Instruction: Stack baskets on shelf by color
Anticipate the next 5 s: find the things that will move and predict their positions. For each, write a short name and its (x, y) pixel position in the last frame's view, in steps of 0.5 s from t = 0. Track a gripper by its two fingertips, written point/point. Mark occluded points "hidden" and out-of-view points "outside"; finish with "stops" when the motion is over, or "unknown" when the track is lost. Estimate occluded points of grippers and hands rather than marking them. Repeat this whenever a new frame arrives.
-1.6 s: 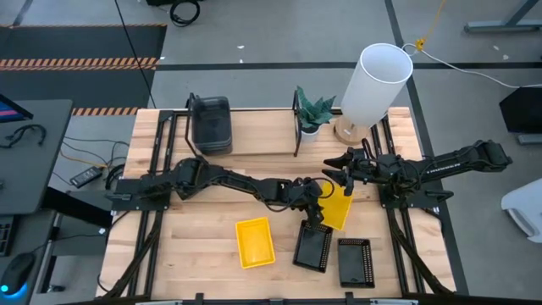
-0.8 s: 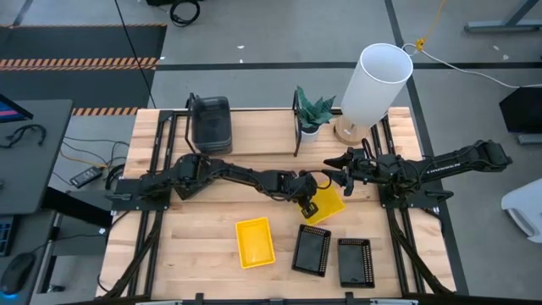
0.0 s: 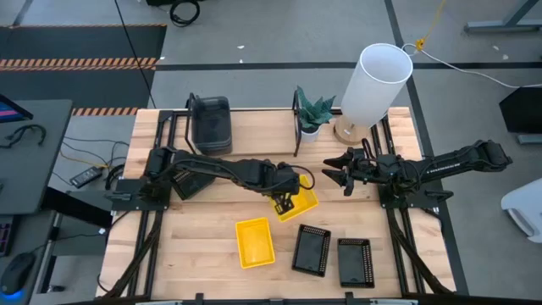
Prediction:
yellow basket: (293, 197) (268, 216) (249, 234) (253, 245) (250, 248) (252, 248) (252, 248) (252, 248) (252, 246) (252, 221) (254, 196)
yellow basket: (255, 242) (255, 242) (255, 242) (254, 244) (252, 247) (252, 249) (252, 249) (252, 249) (252, 247) (252, 222) (254, 196)
robot's left gripper: (283, 188)/(283, 188) (259, 207)/(259, 207) (267, 224)/(266, 224) (268, 238)/(268, 238) (266, 242)/(264, 243) (274, 237)/(264, 241) (264, 222)/(262, 231) (257, 221)/(257, 231) (255, 221)/(255, 228) (256, 204)/(255, 207) (252, 168)/(253, 177)

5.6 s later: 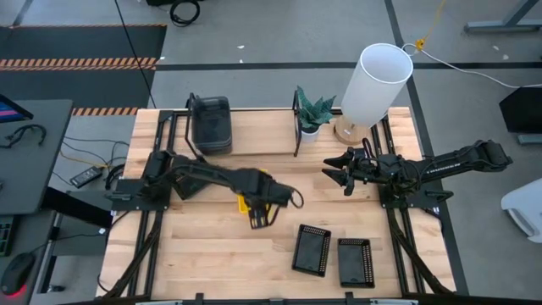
yellow basket: (254, 191) (254, 190) (254, 187) (255, 171) (257, 156) (251, 145) (245, 134) stops
yellow basket: (254, 191) (254, 191) (254, 188) (255, 172) (257, 157) (251, 146) (245, 134) stops
robot's left gripper: (256, 199)/(258, 209) (257, 204)/(259, 214) (257, 208)/(257, 209) (260, 201)/(260, 202) (260, 175)/(260, 176) (256, 152)/(256, 152) (247, 148)/(248, 150) (250, 142)/(251, 152) (258, 177)/(258, 186) (247, 196)/(246, 202) (221, 191)/(221, 197)

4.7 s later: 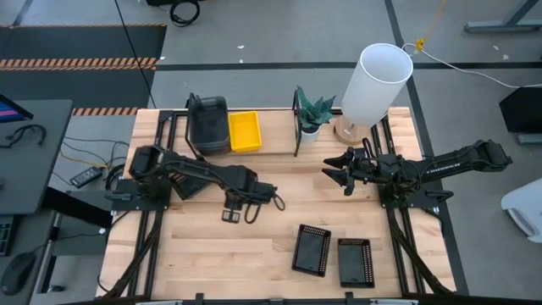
black perforated basket: (193, 178) (193, 178) (200, 181) (222, 191) (240, 198) stops
robot's left gripper: (236, 195)/(234, 201) (208, 186)/(210, 192) (193, 187)/(197, 195) (227, 202)/(227, 205) (244, 206)/(244, 209) (261, 209)/(262, 215) (280, 214)/(280, 221) (303, 216)/(304, 225) (305, 233)/(299, 239) (301, 244)/(294, 243) (300, 245)/(293, 244)

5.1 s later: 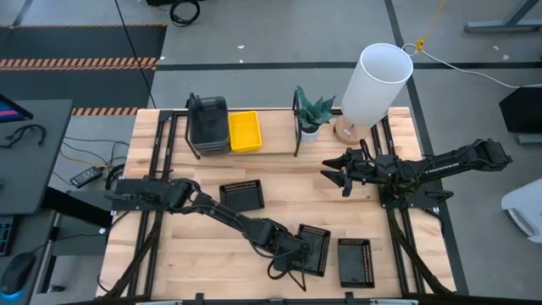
black perforated basket: (312, 250) (306, 242) (280, 212) (255, 197) (245, 194) (242, 197) stops
robot's left gripper: (300, 245)/(294, 245) (294, 244)/(293, 244) (270, 220)/(270, 221) (249, 208)/(249, 209) (240, 207)/(240, 207) (242, 206)/(243, 209) (255, 210)/(256, 216) (304, 229)/(303, 233) (339, 244)/(335, 249) (344, 252)/(337, 257) (341, 256)/(334, 260)

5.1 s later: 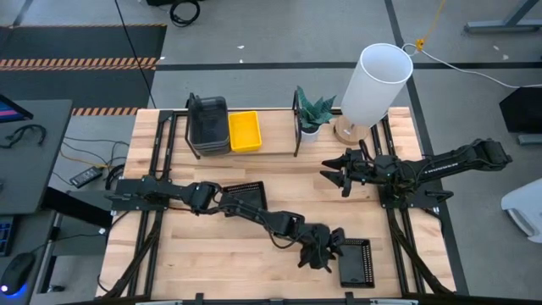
black perforated basket: (356, 263) (356, 259) (357, 256) (353, 247) (335, 230) (308, 215) (290, 200) (282, 194) (272, 195) (260, 198) (249, 200)
robot's left gripper: (343, 254)/(336, 258) (344, 248)/(339, 251) (337, 248)/(337, 249) (341, 244)/(341, 244) (316, 231)/(316, 232) (295, 225)/(295, 226) (273, 211)/(273, 212) (269, 207)/(269, 208) (248, 204)/(248, 204) (234, 210)/(235, 211) (238, 214)/(238, 216)

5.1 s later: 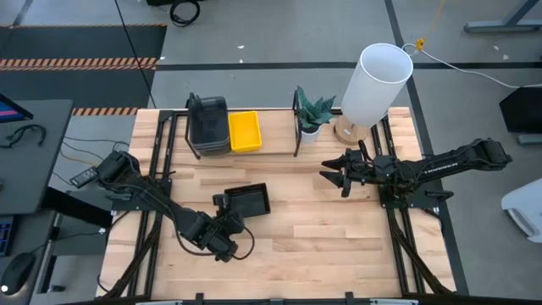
black perforated basket: (247, 202) (247, 202) (247, 202) (247, 203) (256, 211) (261, 214) (261, 214) (261, 214) (260, 214) (257, 211) (258, 208)
black perforated basket: (247, 202) (247, 202) (247, 202) (247, 202) (256, 210) (261, 213) (261, 213) (261, 213) (260, 213) (257, 210) (258, 207)
black perforated basket: (247, 201) (247, 201) (247, 201) (247, 202) (256, 210) (261, 213) (261, 213) (261, 213) (260, 213) (257, 209) (258, 206)
robot's left gripper: (239, 214)/(240, 217) (250, 210)/(253, 220) (261, 207)/(263, 219) (254, 213)/(254, 219) (252, 226)/(251, 227) (258, 224)/(255, 231) (277, 221)/(280, 230) (277, 223)/(281, 233) (274, 221)/(280, 231) (267, 224)/(269, 231) (263, 225)/(263, 226)

